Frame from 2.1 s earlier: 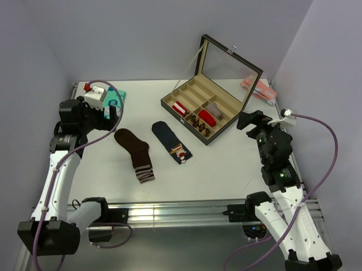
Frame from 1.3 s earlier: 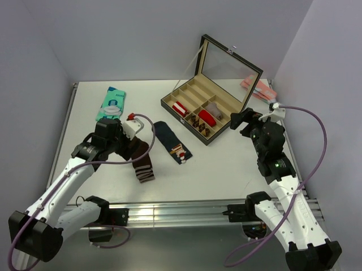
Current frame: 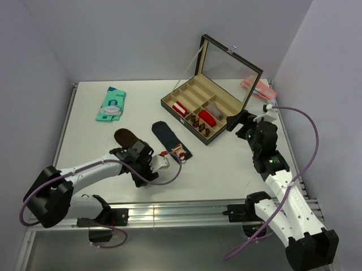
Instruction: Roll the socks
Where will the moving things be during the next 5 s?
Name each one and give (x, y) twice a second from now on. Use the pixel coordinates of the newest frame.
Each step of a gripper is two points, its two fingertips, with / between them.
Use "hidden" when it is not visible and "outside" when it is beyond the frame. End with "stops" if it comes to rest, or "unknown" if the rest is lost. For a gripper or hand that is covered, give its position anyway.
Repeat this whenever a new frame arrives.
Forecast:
robot's left gripper: (143, 174)/(146, 184) (146, 174)/(146, 174) (143, 174)/(143, 174) (139, 180)/(139, 180) (139, 180)/(139, 180) (139, 179)/(139, 179) (140, 179)/(140, 179) (142, 172)/(141, 175) (135, 149)/(137, 153) (129, 142)/(133, 151) (140, 157)/(142, 171)
robot's right gripper: (229, 117)/(244, 123) (230, 117)/(245, 123) (216, 124)/(230, 125) (174, 157)/(186, 148) (144, 177)/(153, 165) (140, 181)/(148, 169) (141, 178)/(144, 174) (145, 175)/(145, 175) (149, 182)/(149, 182) (147, 170)/(147, 170) (147, 170)/(147, 170)

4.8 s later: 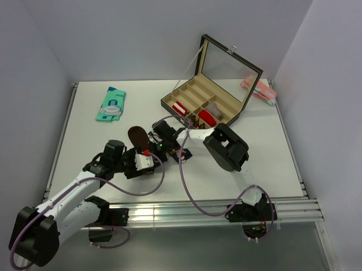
brown sock with striped cuff: (143, 150) (143, 149) (144, 148) (146, 149) (150, 151) (151, 154) (150, 158) (149, 159) stops
robot's left gripper: (139, 156)/(142, 170) (144, 162)/(145, 175) (145, 163)/(146, 174) (147, 169)/(147, 169) (149, 172)/(149, 172) (149, 175)/(149, 175) (148, 181)/(148, 181) (150, 180)/(150, 180) (150, 179)/(150, 179) (150, 170)/(150, 172) (133, 140)/(134, 142)
robot's right gripper: (147, 170)/(147, 170) (147, 170)/(147, 170) (148, 170)/(148, 170) (148, 167)/(152, 169) (166, 153)/(174, 156) (174, 159)/(181, 158) (159, 179)/(166, 172) (148, 186)/(154, 178) (149, 182)/(154, 177) (152, 179)/(152, 179) (153, 179)/(153, 179)

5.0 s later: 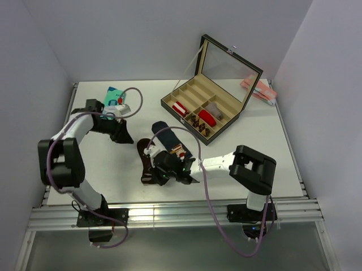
brown sock with striped cuff: (148, 160) (150, 155) (149, 153) (149, 153) (150, 154) (151, 156) (151, 161) (149, 162) (148, 163) stops
robot's left gripper: (133, 140)/(134, 142) (134, 145)/(138, 153) (146, 161)/(148, 176) (151, 166)/(152, 175) (153, 171)/(153, 171) (151, 170)/(151, 171) (148, 177)/(148, 177) (146, 181)/(146, 181) (146, 180)/(146, 180) (145, 174)/(145, 176) (133, 144)/(133, 147)
robot's right gripper: (153, 179)/(153, 179) (154, 171)/(154, 171) (155, 172)/(156, 172) (156, 171)/(156, 171) (155, 170)/(160, 170) (176, 149)/(184, 150) (174, 164)/(181, 160) (149, 182)/(156, 173) (150, 185)/(154, 177) (151, 181)/(151, 180) (153, 180)/(153, 179)

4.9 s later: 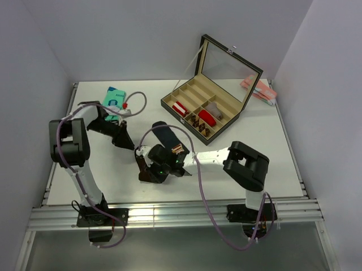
brown sock with striped cuff: (147, 165) (148, 166) (150, 167) (150, 167) (152, 166) (152, 166) (150, 169) (146, 173) (145, 172) (146, 171) (148, 170)
robot's left gripper: (134, 146)/(135, 148) (126, 139)/(129, 147) (142, 160)/(144, 175) (148, 168)/(148, 182) (149, 175)/(149, 180) (152, 177)/(152, 177) (148, 175)/(147, 175) (144, 182)/(144, 182) (143, 183)/(143, 184) (145, 178)/(143, 181) (144, 163)/(144, 165)
robot's right gripper: (153, 180)/(153, 179) (153, 181)/(153, 180) (153, 180)/(154, 180) (153, 181)/(153, 181) (153, 179)/(154, 179) (158, 174)/(165, 174) (174, 162)/(182, 160) (152, 185)/(159, 174) (146, 190)/(151, 179) (150, 184)/(150, 183) (155, 184)/(156, 183)

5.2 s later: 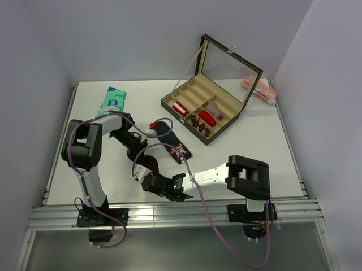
brown sock with striped cuff: (149, 170) (153, 172) (156, 177) (156, 177) (154, 176) (153, 175) (153, 172) stops
robot's left gripper: (144, 164)/(145, 166) (152, 167)/(152, 168) (156, 165)/(157, 167) (158, 159)/(160, 163) (147, 141)/(151, 146) (132, 138)/(136, 150) (144, 161)/(143, 180) (153, 172)/(150, 190) (154, 175)/(154, 182) (154, 178)/(154, 179) (154, 181)/(154, 182)
robot's right gripper: (156, 185)/(157, 183) (160, 191)/(161, 189) (157, 191)/(158, 190) (154, 191)/(155, 190) (154, 190)/(155, 189) (156, 187)/(157, 186) (157, 182)/(158, 182) (157, 182)/(158, 182) (158, 182)/(159, 182) (161, 172)/(167, 171) (153, 161)/(160, 160)

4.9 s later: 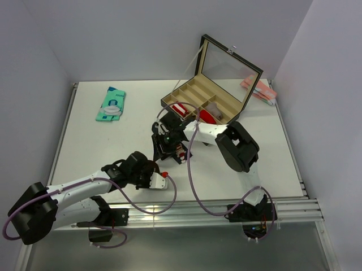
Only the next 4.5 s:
brown sock with striped cuff: (152, 172) (152, 172) (155, 171) (160, 170) (161, 168) (163, 170) (158, 176) (155, 179) stops
robot's left gripper: (154, 181)/(154, 182) (155, 182)/(155, 183) (156, 179)/(156, 180) (159, 175)/(159, 176) (159, 174)/(159, 175) (162, 177)/(161, 178) (158, 183)/(158, 184) (154, 187)/(154, 187) stops
robot's right gripper: (154, 161)/(161, 160) (151, 168)/(152, 167) (163, 165)/(163, 165) (168, 161)/(168, 161) (169, 160)/(169, 160) (167, 160)/(172, 159) (182, 155)/(190, 154) (193, 149)/(201, 149) (167, 170)/(176, 164) (156, 189)/(164, 179)

